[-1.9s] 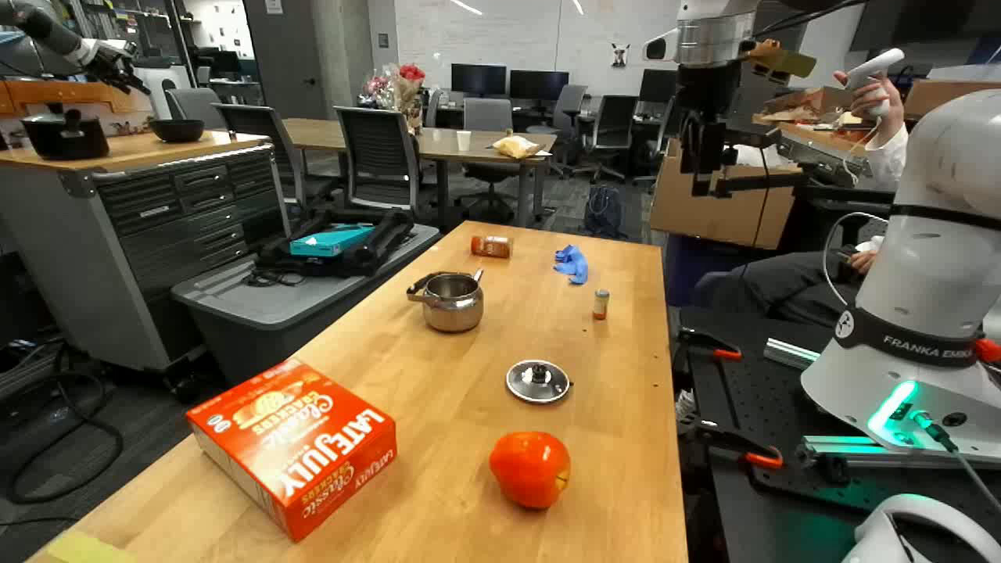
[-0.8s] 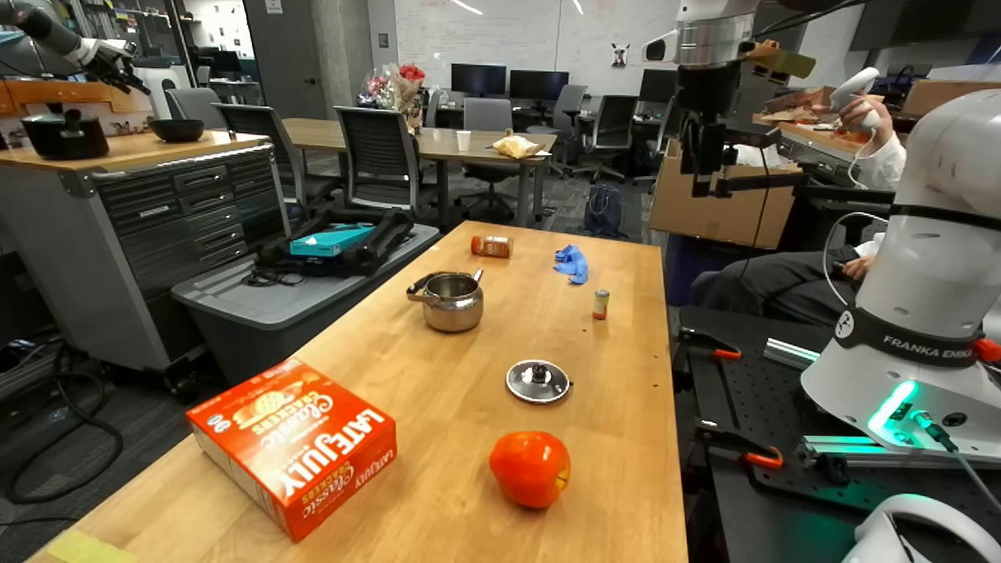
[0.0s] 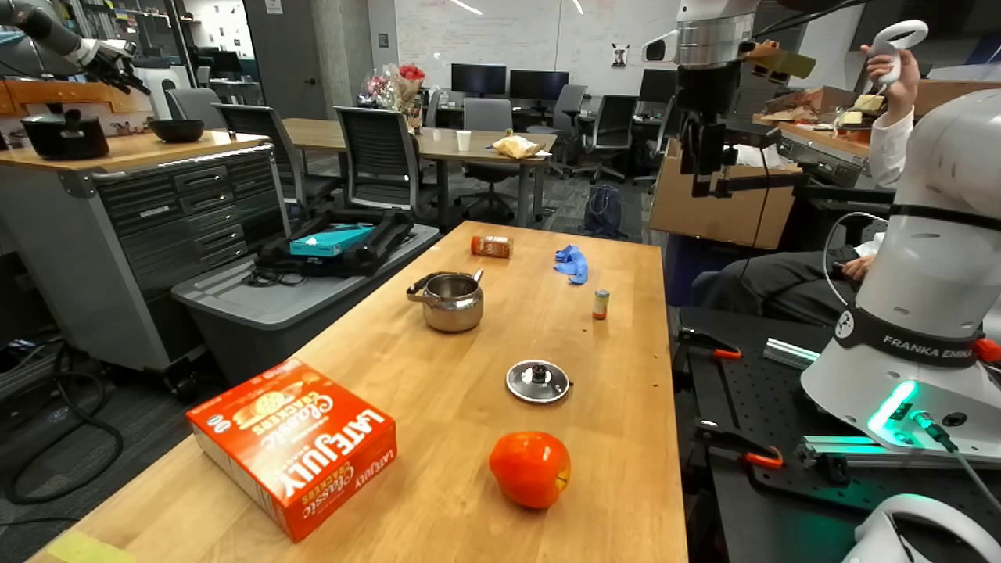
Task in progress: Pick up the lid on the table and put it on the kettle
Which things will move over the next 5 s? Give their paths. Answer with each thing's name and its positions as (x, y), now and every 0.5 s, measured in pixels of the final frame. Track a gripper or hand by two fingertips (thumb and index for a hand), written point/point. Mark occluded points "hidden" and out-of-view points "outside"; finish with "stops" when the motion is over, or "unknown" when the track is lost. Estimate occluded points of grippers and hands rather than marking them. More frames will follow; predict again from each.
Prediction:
white VR controller: (895, 47) (902, 43) (894, 51) (888, 61) (885, 70) (881, 80) (868, 97) (854, 113) (835, 121) (819, 129) (810, 136)
human hand on the left: (898, 52)/(865, 48) (904, 49)/(874, 57) (897, 59)/(866, 66) (890, 70)/(859, 75) (887, 80)/(854, 86) (881, 91)/(849, 97) (869, 107)/(838, 112) (856, 122)/(826, 127) (837, 130)/(812, 136) (821, 138)/(797, 145) (813, 147)/(785, 151)
gripper: (686, 172)/(698, 194) (686, 172)/(698, 194) (669, 175)/(675, 192) (636, 186)/(641, 201) (605, 208)/(611, 228) (587, 236)/(596, 262) (586, 267)/(597, 296) (575, 294)/(587, 327) (571, 313)/(578, 350) (558, 317)/(558, 355) (549, 332)/(547, 370)

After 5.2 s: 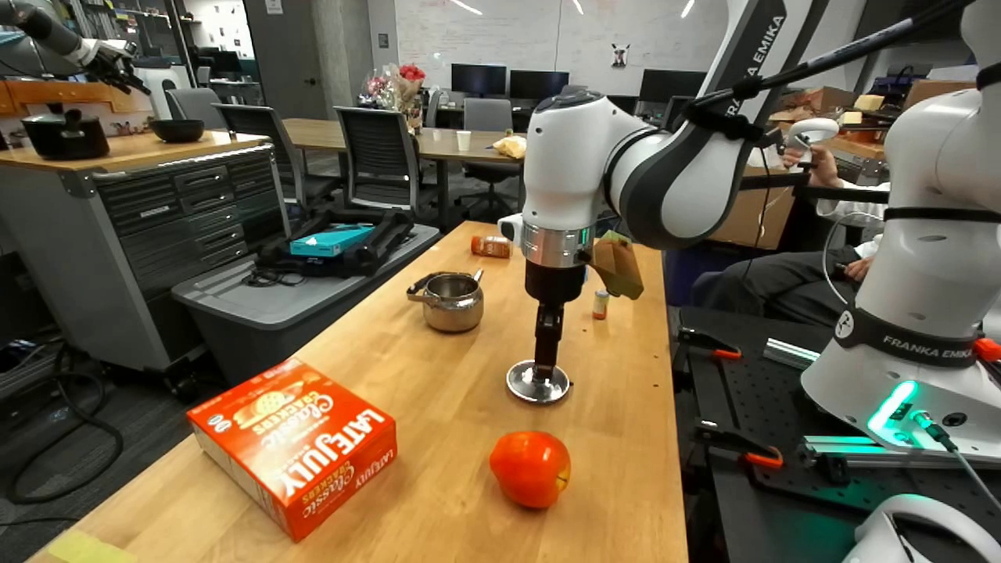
round metal lid: (538, 382) (538, 382) (538, 382) (535, 381) (532, 379) (529, 360) (524, 320) (512, 288) (495, 266) (476, 254) (462, 260)
white VR controller: (809, 138) (805, 144) (804, 145) (807, 141) (809, 128) (807, 110) (796, 97) (773, 98) (755, 104) (740, 116) hidden
human hand on the left: (812, 149)/(784, 153) (810, 155)/(782, 160) (809, 156)/(782, 161) (811, 151)/(783, 156) (813, 135)/(783, 141) (809, 116)/(780, 123) (798, 103)/(774, 111) (777, 106)/(758, 115) (758, 113)/(745, 121) outside outside
gripper: (548, 338)/(544, 376) (546, 347)/(540, 385) (546, 356)/(540, 389) (541, 368)/(538, 382) (540, 369)/(538, 381) (537, 351)/(534, 362) (533, 309)/(529, 318) (521, 277)/(516, 286) (505, 256)/(499, 263) (485, 244)/(477, 250) (472, 252)/(463, 257)

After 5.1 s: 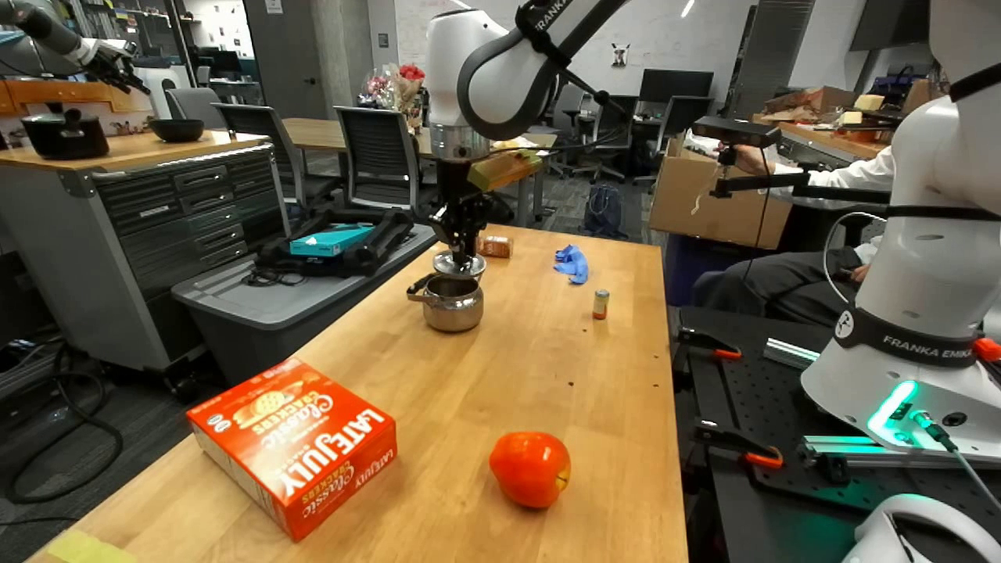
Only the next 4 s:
round metal lid: (458, 263) (455, 274) (454, 281) stops
white VR controller: hidden hidden hidden hidden hidden hidden (813, 70) (842, 54) (859, 44)
human hand on the left: outside outside outside outside outside outside (816, 78)/(788, 75) (845, 63)/(814, 59) (862, 53)/(829, 50)
gripper: (469, 255)/(460, 261) (465, 266)/(456, 272) (464, 272)/(454, 278) (463, 279)/(454, 285) (466, 278)/(453, 286) (473, 263)/(446, 280) (490, 238)/(468, 254) (523, 210)/(510, 228) (566, 203)/(561, 222)

